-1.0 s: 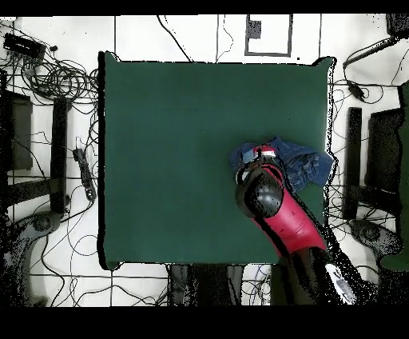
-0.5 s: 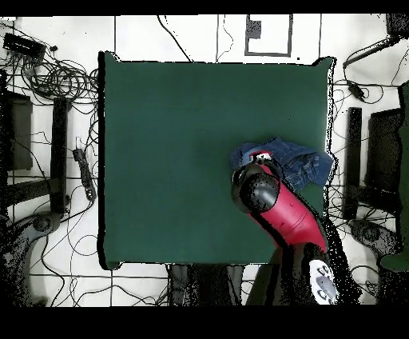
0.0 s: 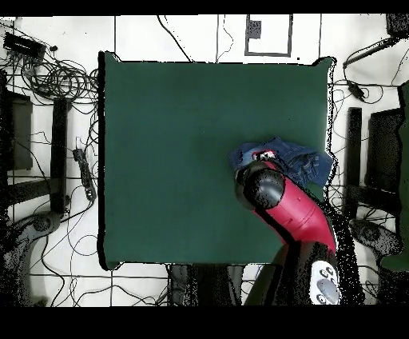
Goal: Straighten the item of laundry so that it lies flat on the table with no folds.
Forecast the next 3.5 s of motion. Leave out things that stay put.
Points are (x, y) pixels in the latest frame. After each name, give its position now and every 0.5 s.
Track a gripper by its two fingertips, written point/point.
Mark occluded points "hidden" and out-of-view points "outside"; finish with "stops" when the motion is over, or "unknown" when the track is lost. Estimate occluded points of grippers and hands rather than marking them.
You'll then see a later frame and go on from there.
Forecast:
gripper: (271, 156)/(274, 169) (280, 161)/(282, 174) (283, 169)/(285, 182) (274, 172)/(277, 184) (264, 171)/(268, 183) (258, 178)/(262, 190) (259, 181)/(263, 193) (255, 186)/(259, 198)

